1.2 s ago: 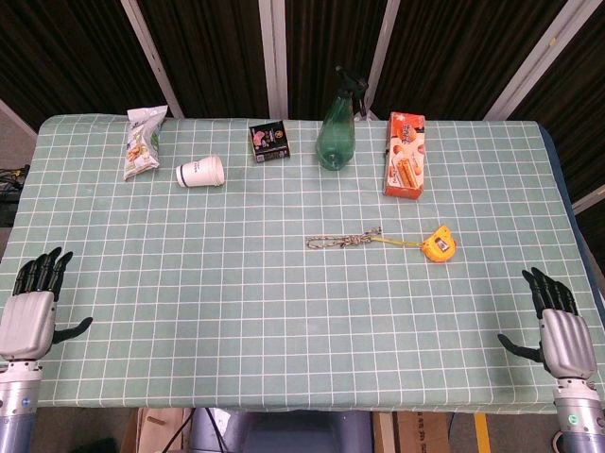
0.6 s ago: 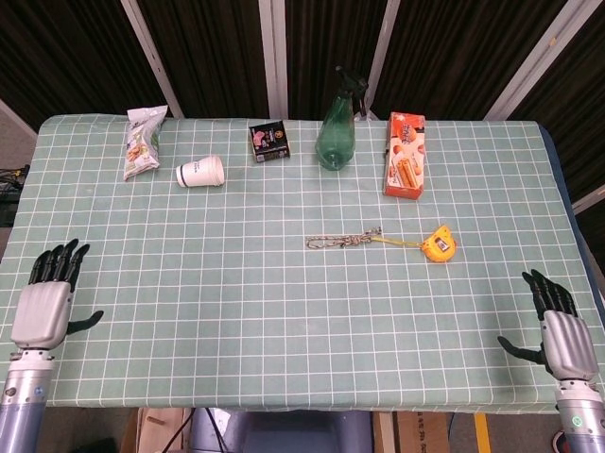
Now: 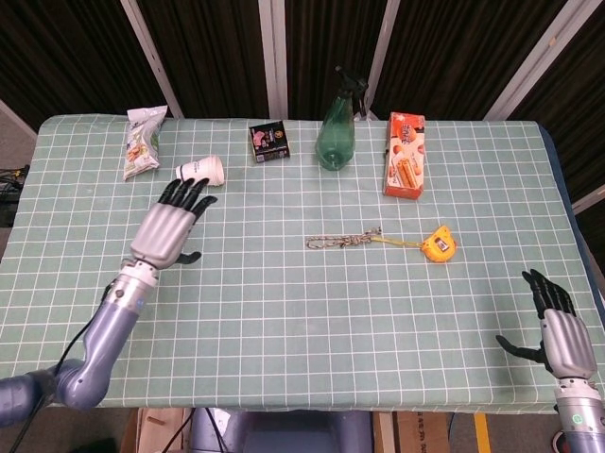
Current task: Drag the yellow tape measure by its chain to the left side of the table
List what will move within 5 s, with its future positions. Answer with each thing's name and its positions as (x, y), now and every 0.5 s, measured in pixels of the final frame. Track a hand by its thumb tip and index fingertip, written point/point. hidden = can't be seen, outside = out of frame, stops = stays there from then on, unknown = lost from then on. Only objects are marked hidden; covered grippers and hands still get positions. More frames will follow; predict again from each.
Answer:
left robot hand: (199, 254)/(216, 198) (262, 247)/(277, 213) (290, 244)/(300, 223) (300, 245)/(307, 230) (307, 247)/(314, 233) (308, 247)/(313, 237) (308, 246)/(313, 238) (309, 246)/(313, 239) (310, 245)/(313, 240) (309, 244)/(311, 239) (306, 238)/(310, 232)
right robot hand: (497, 336)/(524, 273) (500, 336)/(527, 272) (502, 335)/(532, 272) (503, 335)/(534, 272) (504, 334)/(535, 272) stops

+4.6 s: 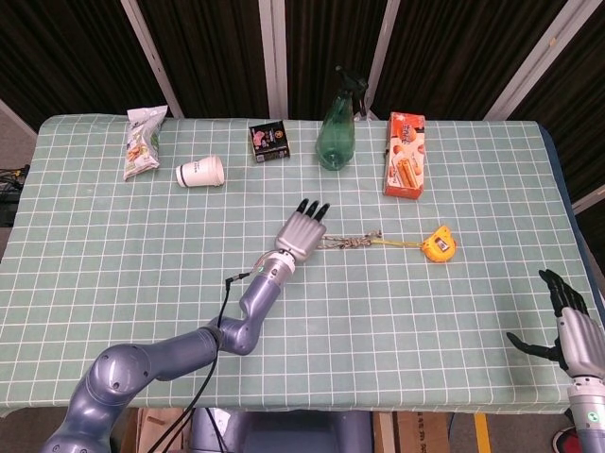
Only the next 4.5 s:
yellow tape measure: (439, 245) (430, 245) (379, 247) (317, 249) (241, 252) (186, 253) (159, 253) (147, 252) stops
braided chain: (346, 242) (339, 241) (288, 238) (222, 236) (139, 233) (81, 227) (60, 230) (59, 243) (59, 250) (59, 250)
left robot hand: (308, 243)/(311, 239) (305, 237)/(310, 230) (252, 234)/(256, 228) (183, 232)/(185, 226) (96, 228)/(97, 222) (34, 220)/(35, 213) (13, 217)/(10, 203) (35, 241)/(23, 202) (83, 285)/(65, 217) (118, 327)/(113, 260)
right robot hand: (508, 333)/(540, 271) (509, 334)/(540, 272) (506, 335)/(537, 272) (503, 335)/(533, 272) (500, 335)/(529, 272) (498, 335)/(527, 272) (497, 335)/(526, 272) (497, 336)/(525, 272) (497, 337)/(521, 273) (495, 338)/(513, 273)

